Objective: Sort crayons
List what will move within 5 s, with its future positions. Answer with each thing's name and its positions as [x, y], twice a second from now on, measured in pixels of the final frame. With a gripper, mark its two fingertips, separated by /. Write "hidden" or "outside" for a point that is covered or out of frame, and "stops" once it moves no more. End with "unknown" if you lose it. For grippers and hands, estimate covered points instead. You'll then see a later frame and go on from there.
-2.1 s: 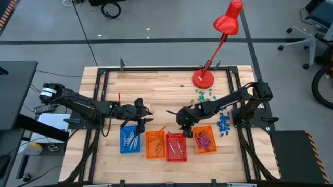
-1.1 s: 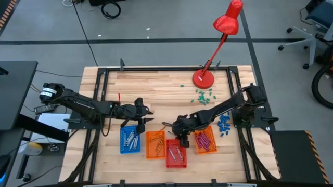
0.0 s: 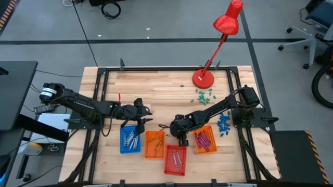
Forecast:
gray crayon: [171, 135] [171, 131] [170, 129] [172, 126] [167, 119] [161, 116] [156, 113] stops
robot's left gripper: [152, 114]/[153, 119] [152, 117]/[153, 122] [152, 117]/[152, 122] [152, 117]/[152, 122] [152, 116]/[153, 121] [153, 114]/[153, 119] [155, 112]/[156, 117] [157, 110]/[158, 115] [158, 110]/[159, 115] [159, 109]/[159, 113] [159, 110]/[159, 111]
robot's right gripper: [176, 136]/[175, 131] [177, 129]/[176, 124] [177, 128]/[177, 126] [177, 126]/[177, 126] [174, 120]/[174, 119] [167, 117]/[167, 117] [159, 115]/[159, 114] [159, 112]/[159, 111] [161, 113]/[161, 112] stops

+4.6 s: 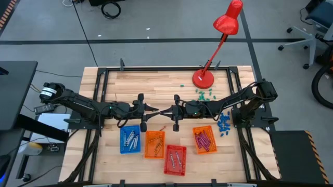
gray crayon: [158, 112] [155, 112] hidden hidden hidden hidden [130, 137] stops
robot's left gripper: [159, 109]/[159, 112] [158, 110]/[159, 112] [138, 126]/[138, 127] [130, 138]/[131, 140] [136, 134]/[138, 138] [154, 117]/[156, 121] [164, 122]/[166, 127] [164, 125]/[166, 130] [163, 121]/[164, 127] [160, 120]/[160, 126] [160, 118]/[159, 124]
robot's right gripper: [160, 114]/[160, 113] [161, 116]/[161, 111] [173, 111]/[174, 105] [171, 113]/[172, 107] [172, 114]/[173, 108] [173, 115]/[174, 109] stops

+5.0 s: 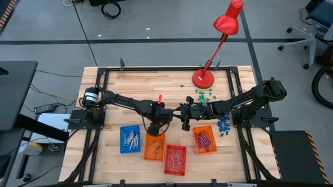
robot's left gripper: [160, 118]/[159, 124] [161, 123]/[158, 129] [160, 125]/[157, 130] [158, 126]/[158, 128] [158, 123]/[158, 123] [158, 120]/[158, 120] [161, 106]/[161, 107] [156, 94]/[156, 95] [152, 93]/[152, 94] [153, 98]/[153, 98] [153, 101]/[153, 102]
robot's right gripper: [174, 116]/[175, 110] [174, 116]/[175, 111] [174, 116]/[175, 111] [175, 120]/[175, 114] [176, 121]/[177, 116] [177, 121]/[177, 116] [177, 97]/[179, 94] [171, 87]/[173, 85] [172, 89]/[174, 86] [174, 91]/[175, 90] [175, 92]/[176, 91]

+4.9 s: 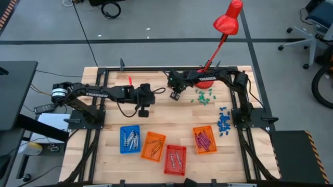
orange crayon: hidden hidden hidden hidden hidden hidden hidden hidden [163, 104] [158, 108] hidden
robot's left gripper: [153, 101]/[153, 102] [151, 102]/[151, 103] [156, 101]/[155, 106] [159, 100]/[158, 105] [159, 101]/[159, 106] [159, 100]/[158, 106] [158, 101]/[157, 106] [157, 103]/[157, 104] [157, 103]/[157, 104] [151, 107]/[151, 108] [149, 133]/[150, 134]
robot's right gripper: [175, 91]/[175, 91] [173, 93]/[174, 93] [168, 101]/[168, 101] [167, 103]/[167, 103] [168, 104]/[168, 103] [166, 106]/[166, 106] [164, 106]/[164, 105] [164, 108]/[164, 107] [165, 105]/[166, 102] [175, 102]/[176, 99] [173, 106]/[174, 103]

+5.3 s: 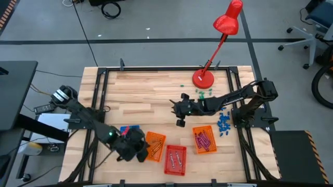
robot's left gripper: [149, 143]/[149, 144] [153, 148]/[154, 149] [151, 147]/[153, 149] [151, 150]/[154, 153] [155, 134]/[157, 137] [150, 112]/[152, 116] [136, 103]/[138, 107] [132, 105]/[134, 109] [129, 105]/[130, 109] [130, 105]/[131, 109] [129, 107]/[129, 112]
robot's right gripper: [171, 112]/[172, 108] [169, 118]/[170, 114] [169, 119]/[170, 115] [169, 121]/[169, 117] [170, 127]/[169, 123] [182, 113]/[182, 109] [199, 104]/[199, 100] [209, 94]/[210, 90] [219, 86]/[220, 83] [228, 84]/[228, 81] [225, 97]/[224, 93]

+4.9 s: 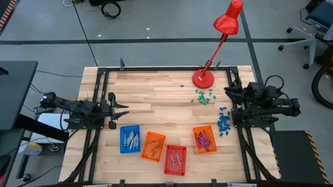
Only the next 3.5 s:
robot's right gripper: [225, 92]/[224, 88] [220, 97]/[219, 94] [219, 103]/[218, 99] stops

